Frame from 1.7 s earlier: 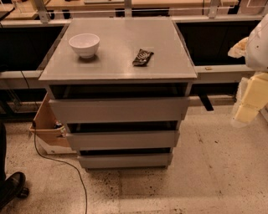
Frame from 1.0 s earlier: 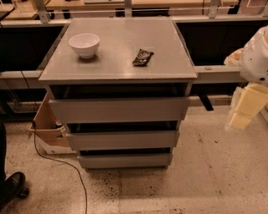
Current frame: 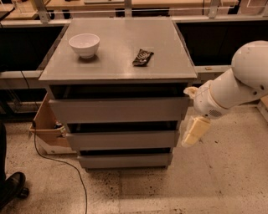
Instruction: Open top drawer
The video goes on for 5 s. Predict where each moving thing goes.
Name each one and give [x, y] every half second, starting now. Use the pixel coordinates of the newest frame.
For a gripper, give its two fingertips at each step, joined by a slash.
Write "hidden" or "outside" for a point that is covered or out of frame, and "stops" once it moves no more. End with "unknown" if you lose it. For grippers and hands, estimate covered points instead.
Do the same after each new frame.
grey top drawer: [119, 104] [119, 104] [119, 104] [119, 104] [119, 104] [119, 104] [119, 104] [119, 110] [118, 115] stops
robot gripper: [184, 91]/[185, 145] [180, 93]/[179, 145] [175, 93]/[172, 141] [169, 91]/[165, 137] [163, 89]/[158, 132] [159, 89]/[155, 125] [159, 94]/[154, 120] [160, 106]/[158, 119] [160, 117]/[159, 124] stops

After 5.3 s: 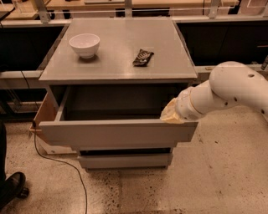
grey top drawer: [119, 116] [119, 116] [119, 116] [119, 116] [118, 118] [118, 120] [118, 125] [118, 128] [118, 132] [118, 136] [117, 142]
robot gripper: [161, 115]/[161, 119] [160, 111]/[160, 114] [160, 109]/[160, 112] [155, 110]/[155, 113] [151, 115]/[151, 118] [147, 122]/[148, 125] [146, 127]/[147, 131] [147, 137]/[149, 141] [147, 143]/[149, 147] [148, 152]/[151, 155] [149, 165]/[152, 168]

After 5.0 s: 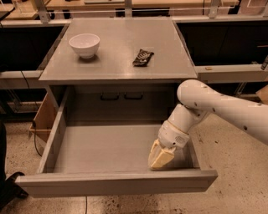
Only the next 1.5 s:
robot gripper: [149, 165]/[152, 168] [153, 166]/[156, 169] [162, 155]/[165, 158] [170, 143]/[173, 147]

